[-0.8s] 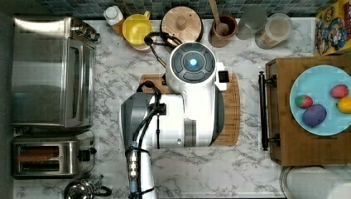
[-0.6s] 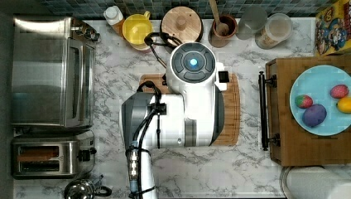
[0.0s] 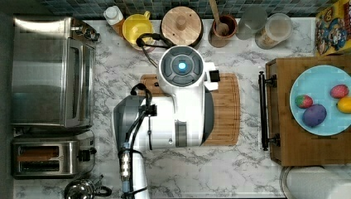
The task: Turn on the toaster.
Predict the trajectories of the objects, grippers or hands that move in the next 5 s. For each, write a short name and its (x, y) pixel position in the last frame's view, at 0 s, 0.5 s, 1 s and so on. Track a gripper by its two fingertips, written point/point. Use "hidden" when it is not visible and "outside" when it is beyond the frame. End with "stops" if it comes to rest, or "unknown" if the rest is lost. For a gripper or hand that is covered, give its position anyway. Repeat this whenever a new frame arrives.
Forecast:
gripper: (178, 93)/(173, 90) (148, 92)/(143, 89) (115, 109)/(109, 108) (104, 128)/(99, 127) (102, 141)/(97, 141) (102, 151)/(97, 152) (94, 166)/(89, 167) (86, 162)/(81, 163) (85, 158)/(80, 159) (90, 156)/(84, 156) (90, 156)/(85, 156)

